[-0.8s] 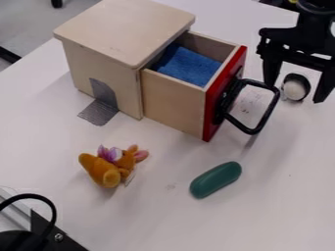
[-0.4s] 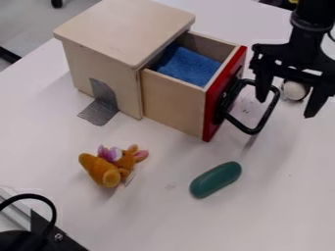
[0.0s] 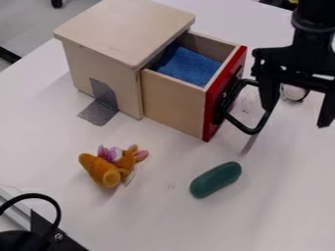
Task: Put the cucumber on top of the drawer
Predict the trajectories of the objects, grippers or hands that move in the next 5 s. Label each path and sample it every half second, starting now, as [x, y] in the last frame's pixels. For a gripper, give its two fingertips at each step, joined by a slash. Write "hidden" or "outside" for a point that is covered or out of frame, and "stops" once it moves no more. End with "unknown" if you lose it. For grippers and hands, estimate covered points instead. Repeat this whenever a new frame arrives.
green toy cucumber: [216, 180] [216, 180] [218, 181] [222, 185] [227, 189] [212, 158] [198, 127] [169, 55] [147, 21] [124, 31] [120, 34]
black robot gripper: [268, 111]/[322, 127] [231, 146]/[276, 171] [210, 170]/[247, 199] [214, 175]/[244, 202] [218, 181]/[242, 205] [204, 150]/[228, 170] [191, 119]/[215, 134] [163, 51]/[186, 61] [140, 20]/[162, 28] [117, 30]/[138, 38] [111, 35]/[136, 43]

